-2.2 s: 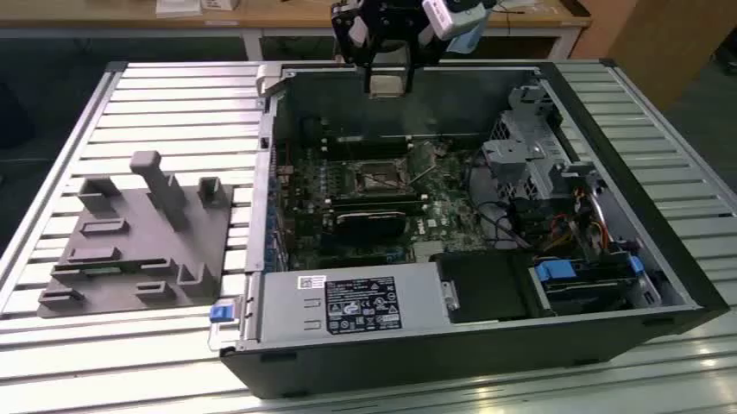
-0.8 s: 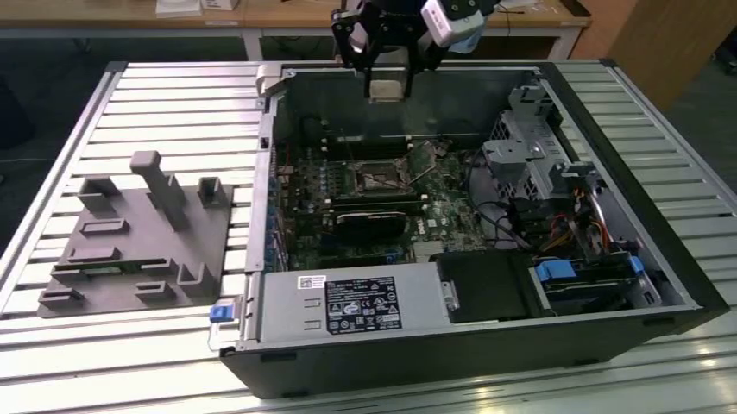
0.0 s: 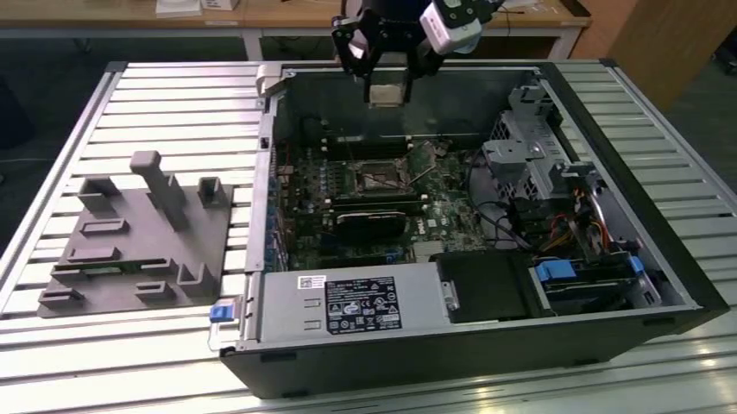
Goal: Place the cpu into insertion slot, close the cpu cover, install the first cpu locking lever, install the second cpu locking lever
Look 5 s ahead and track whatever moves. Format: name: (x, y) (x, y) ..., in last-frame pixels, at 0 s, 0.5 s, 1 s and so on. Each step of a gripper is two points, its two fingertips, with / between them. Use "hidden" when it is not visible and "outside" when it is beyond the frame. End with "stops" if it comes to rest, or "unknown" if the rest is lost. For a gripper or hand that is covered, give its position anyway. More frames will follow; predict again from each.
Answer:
silver square CPU: (386, 95) (385, 98) (385, 101) (385, 104) (385, 106) (385, 111) (385, 115) (385, 120) (385, 125) (385, 130) (385, 135)
gripper: (401, 108)/(368, 108) (400, 110)/(368, 110) (400, 113)/(368, 113) (400, 115)/(368, 115) (400, 118)/(368, 118) (399, 121)/(368, 121) (399, 126)/(368, 126) (399, 131)/(368, 131) (399, 135)/(369, 136) (399, 140)/(369, 140) (399, 144)/(369, 145)

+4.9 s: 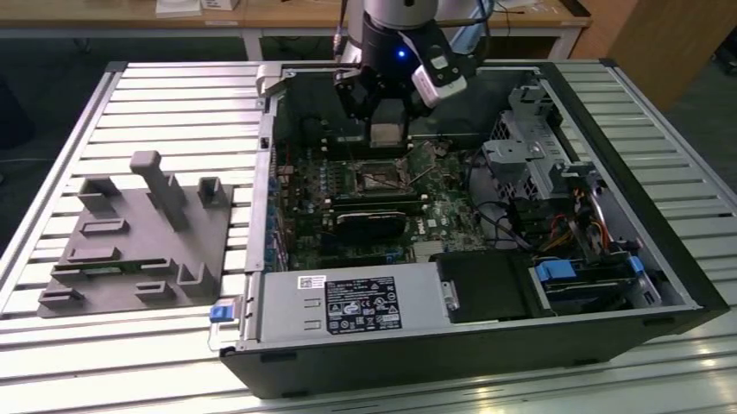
silver square CPU: (385, 135) (385, 138) (385, 142) (385, 145) (385, 147) (385, 150) stops
gripper: (399, 143)/(369, 144) (399, 147)/(369, 148) (399, 150)/(369, 151) (399, 154)/(370, 155) (398, 157)/(369, 158) stops

